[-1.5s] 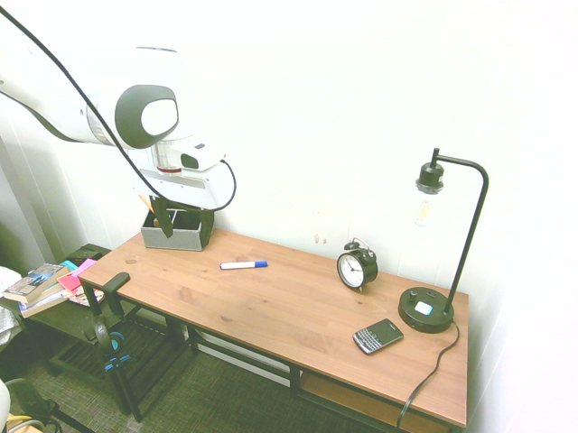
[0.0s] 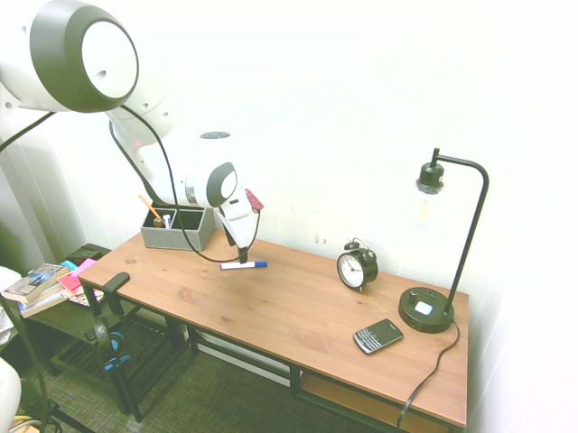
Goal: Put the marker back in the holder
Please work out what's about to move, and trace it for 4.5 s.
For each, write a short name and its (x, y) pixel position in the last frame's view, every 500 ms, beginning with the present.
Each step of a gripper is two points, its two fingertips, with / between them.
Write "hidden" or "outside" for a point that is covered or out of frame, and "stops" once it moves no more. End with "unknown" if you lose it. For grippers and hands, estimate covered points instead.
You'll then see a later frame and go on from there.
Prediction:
white marker with blue cap: (244, 265) (244, 265) (244, 264) (233, 252) (202, 222) (178, 205) (175, 215) (176, 222) (178, 226) (179, 229)
gripper: (243, 260)/(233, 244) (241, 269)/(232, 252) (241, 267)/(235, 254) (239, 262)/(237, 258) (200, 216)/(200, 214) (169, 208)/(169, 207) (170, 214)/(170, 213) (173, 221)/(173, 217) (173, 209)/(168, 197) (197, 246)/(180, 234)

